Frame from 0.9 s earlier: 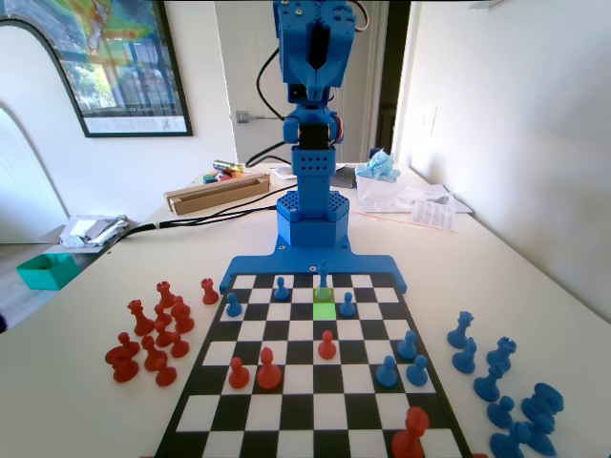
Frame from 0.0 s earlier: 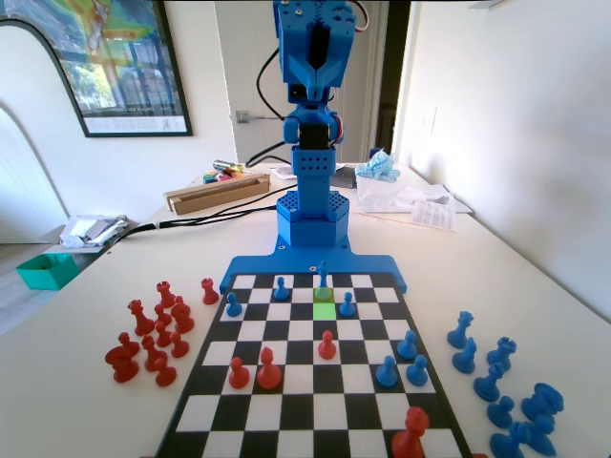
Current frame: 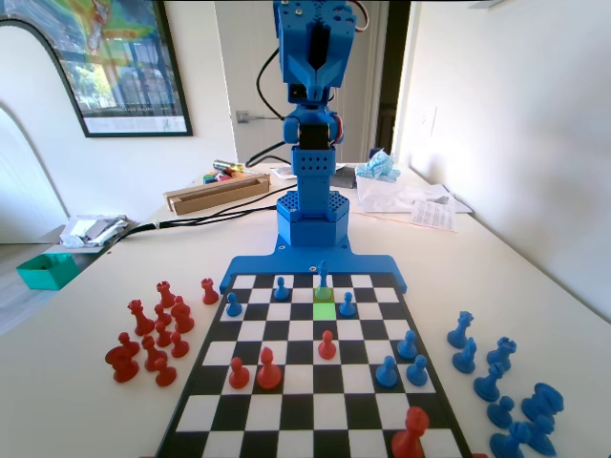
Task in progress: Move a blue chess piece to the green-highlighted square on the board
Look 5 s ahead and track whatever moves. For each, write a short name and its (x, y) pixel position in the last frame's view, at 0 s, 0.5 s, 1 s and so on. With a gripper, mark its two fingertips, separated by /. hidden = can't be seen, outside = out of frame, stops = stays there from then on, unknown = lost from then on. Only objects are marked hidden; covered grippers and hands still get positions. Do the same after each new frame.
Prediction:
gripper: (307, 124)/(307, 125) (318, 105)/(318, 105) (345, 127)/(345, 127) (320, 183)/(320, 183) (314, 228)/(321, 224) (320, 261)/(332, 253) (318, 277)/(329, 268) (320, 285)/(331, 276) (322, 293)/(332, 284) (320, 299)/(330, 291) (320, 300)/(323, 297)

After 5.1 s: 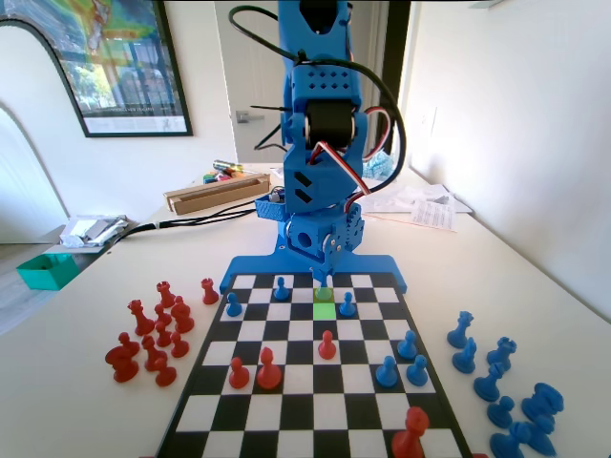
blue chess king: (323, 284) (324, 280) (325, 288) (325, 298) stops
gripper: (320, 300)/(323, 297) (319, 290)/(322, 288) (320, 307)/(323, 304) (320, 315)/(324, 313) (320, 316)/(332, 306) (320, 284)/(334, 276) (333, 162)/(335, 162) (327, 88)/(327, 88) (321, 115)/(321, 115) (311, 119)/(311, 119) (311, 119)/(311, 119)

